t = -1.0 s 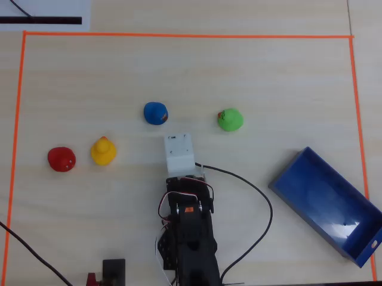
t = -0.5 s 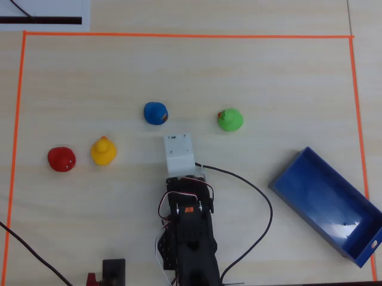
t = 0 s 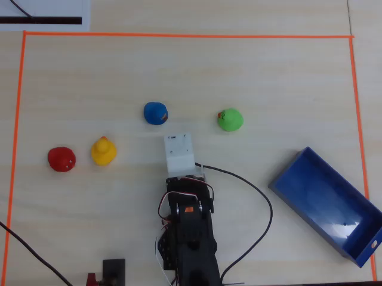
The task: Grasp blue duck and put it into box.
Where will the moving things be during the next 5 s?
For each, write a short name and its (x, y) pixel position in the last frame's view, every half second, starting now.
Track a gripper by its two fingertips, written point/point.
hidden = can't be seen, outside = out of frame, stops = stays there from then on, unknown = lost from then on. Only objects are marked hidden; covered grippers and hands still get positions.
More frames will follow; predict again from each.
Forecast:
blue duck: (156, 113) (156, 113) (156, 113) (156, 113) (156, 113) (156, 113) (156, 113) (157, 112) (167, 109) (177, 107) hidden
gripper: (184, 178)/(177, 179) (184, 178)/(177, 179) (184, 178)/(177, 179) (184, 178)/(175, 179) (184, 176)/(184, 176) (182, 118)/(147, 118) (175, 108)/(137, 111) (175, 110)/(138, 113) (174, 108)/(162, 110) (200, 87)/(193, 87) (325, 134)/(319, 129)

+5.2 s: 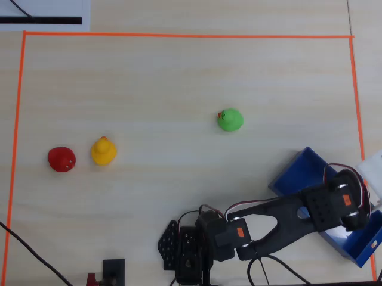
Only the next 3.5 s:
gripper: (352, 182)/(347, 176) (339, 207)/(336, 202) (344, 203)/(331, 185) (348, 154)/(347, 152) (194, 134)/(194, 134) (184, 174)/(184, 174) (184, 178)/(184, 178) (184, 178)/(179, 178)

